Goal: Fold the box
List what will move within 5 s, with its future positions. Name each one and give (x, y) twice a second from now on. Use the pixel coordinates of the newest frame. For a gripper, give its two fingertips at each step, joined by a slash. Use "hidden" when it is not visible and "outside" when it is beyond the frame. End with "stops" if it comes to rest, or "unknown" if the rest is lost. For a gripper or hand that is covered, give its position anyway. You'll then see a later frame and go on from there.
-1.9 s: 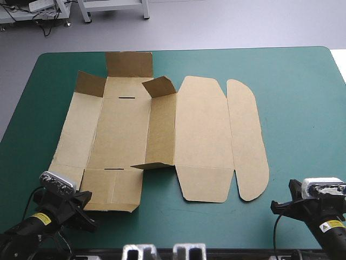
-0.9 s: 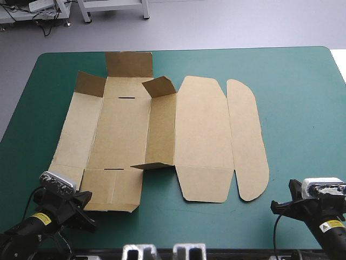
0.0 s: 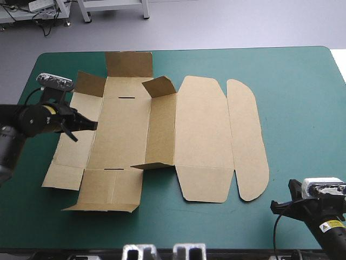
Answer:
brown cardboard box: (158, 135) (158, 135) (158, 135) (158, 135) (164, 134) (174, 131) (184, 129) (198, 141) (213, 157) (210, 164) (209, 163)
left gripper: (59, 110)/(77, 115) (31, 113)/(43, 121) (38, 129)/(50, 133) (53, 147)/(66, 145) (68, 146)/(80, 143) (83, 133)/(91, 131) (99, 121)/(102, 119) (137, 108)/(140, 109) (181, 94)/(182, 99) (174, 94)/(175, 99) (173, 95)/(173, 99)
right gripper: (292, 180)/(323, 180) (292, 180)/(323, 180) (292, 180)/(323, 180) (292, 180)/(323, 180) (292, 180)/(323, 180) (292, 180)/(323, 180) (292, 180)/(323, 180) (301, 175)/(331, 177) (312, 169)/(341, 173) (320, 126)/(345, 131) (315, 89)/(333, 93)

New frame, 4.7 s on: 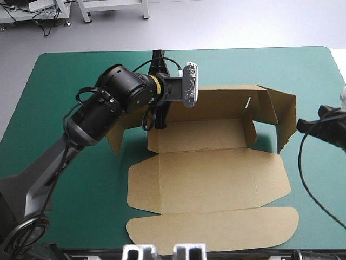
left gripper: (170, 93)/(171, 97) (174, 96)/(175, 100) (174, 95)/(175, 100) (174, 96)/(175, 100) (174, 96)/(175, 100) (174, 97)/(175, 101) (174, 97)/(175, 102) (174, 98)/(175, 102) (175, 98)/(176, 102) (177, 98)/(178, 103) (178, 99)/(179, 103)
right gripper: (321, 108)/(345, 112) (311, 77)/(325, 81) (290, 64)/(295, 65) (280, 78)/(284, 80) (274, 93)/(277, 95) (261, 114)/(263, 116) (256, 120)/(258, 122) (252, 126)/(253, 129) (249, 124)/(251, 127) (248, 116)/(250, 120) (248, 108)/(250, 113)

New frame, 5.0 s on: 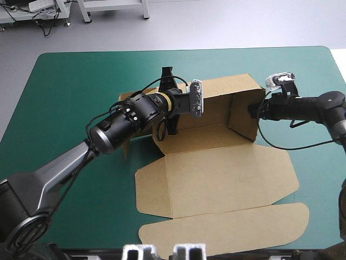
brown cardboard box: (212, 162) (212, 162) (212, 162) (205, 164) (199, 166) (196, 169) (197, 169) (196, 168) (196, 168) (196, 167) (188, 137)
left gripper: (178, 99)/(180, 103) (189, 85)/(193, 119) (177, 81)/(183, 111) (122, 93)/(140, 112) (68, 105)/(96, 113) (30, 131)/(63, 133) (23, 147)/(51, 148) (29, 130)/(52, 131) (44, 119)/(59, 120) (60, 114)/(64, 115) (57, 107)/(59, 109)
right gripper: (248, 108)/(250, 112) (247, 107)/(249, 112) (248, 108)/(250, 112) (246, 108)/(249, 111) (244, 108)/(248, 110) (240, 109)/(244, 110) (233, 98)/(242, 100) (238, 86)/(255, 87) (241, 94)/(254, 95) (236, 114)/(240, 114) (236, 84)/(240, 84)

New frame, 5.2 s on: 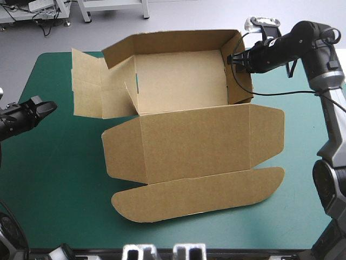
brown cardboard box: (184, 122) (178, 109) (176, 128) (180, 127) (170, 129) (165, 129) (160, 132) (151, 142) (159, 135) (162, 157) (164, 175)
left gripper: (55, 104)/(57, 107) (65, 85)/(66, 88) (71, 77)/(73, 80) (90, 81)/(91, 84) (94, 81)/(96, 84) (100, 85)/(101, 89) (102, 91)/(104, 95) (90, 101)/(93, 100) (95, 95)/(100, 94) (110, 107)/(115, 107) (124, 117)/(128, 118)
right gripper: (236, 68)/(241, 69) (240, 53)/(245, 54) (224, 62)/(229, 62) (223, 63)/(228, 63) (212, 65)/(217, 65) (205, 66)/(209, 66) (197, 68)/(202, 68) (185, 77)/(190, 77) (197, 79)/(202, 79) (203, 100)/(207, 100) (207, 119)/(211, 119)

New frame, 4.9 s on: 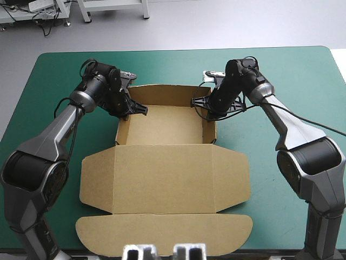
brown cardboard box: (164, 175) (163, 174) (171, 170) (171, 170) (171, 170) (171, 170) (187, 162) (244, 147) (275, 140) stops
left gripper: (123, 118)/(128, 118) (125, 116)/(130, 117) (121, 114)/(141, 119) (104, 91)/(127, 94) (87, 69)/(112, 69) (53, 104)/(84, 103) (26, 177)/(61, 179) (19, 206)/(53, 209) (21, 207)/(53, 211) (26, 207)/(58, 213) (34, 204)/(66, 211)
right gripper: (207, 119)/(211, 119) (207, 119)/(212, 119) (202, 114)/(221, 112) (203, 102)/(223, 100) (205, 90)/(226, 89) (208, 100)/(226, 99) (222, 106)/(231, 106) (288, 104)/(293, 105) (325, 102)/(336, 104) (320, 109)/(343, 112) (304, 201)/(335, 201)

